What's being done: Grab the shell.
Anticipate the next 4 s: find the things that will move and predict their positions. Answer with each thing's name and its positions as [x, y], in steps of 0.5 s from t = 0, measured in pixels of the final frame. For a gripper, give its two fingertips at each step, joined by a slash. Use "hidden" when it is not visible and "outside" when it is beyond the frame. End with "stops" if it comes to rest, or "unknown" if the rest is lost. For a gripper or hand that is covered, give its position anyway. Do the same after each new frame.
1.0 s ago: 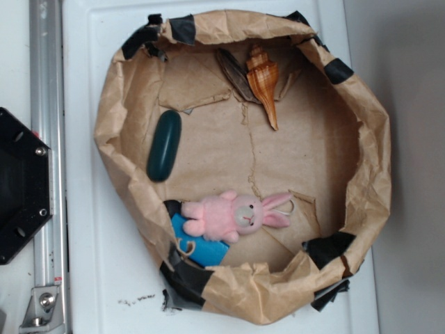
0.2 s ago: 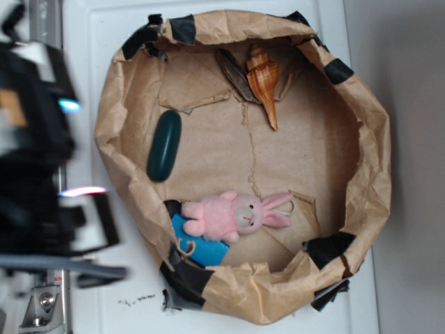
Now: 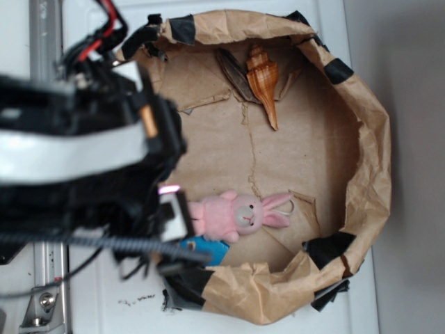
orange spiral seashell: [263, 82] [263, 82] hidden hidden [268, 77] [268, 76] [271, 76] [273, 82] [262, 99]
black robot gripper: [157, 114]/[181, 190] [238, 97]/[257, 162] [251, 78]/[276, 128] [250, 74]/[279, 118] [249, 70]/[281, 108] [249, 68]/[283, 103] [254, 73]/[289, 108] [258, 79]/[283, 105] [246, 99]/[270, 124]

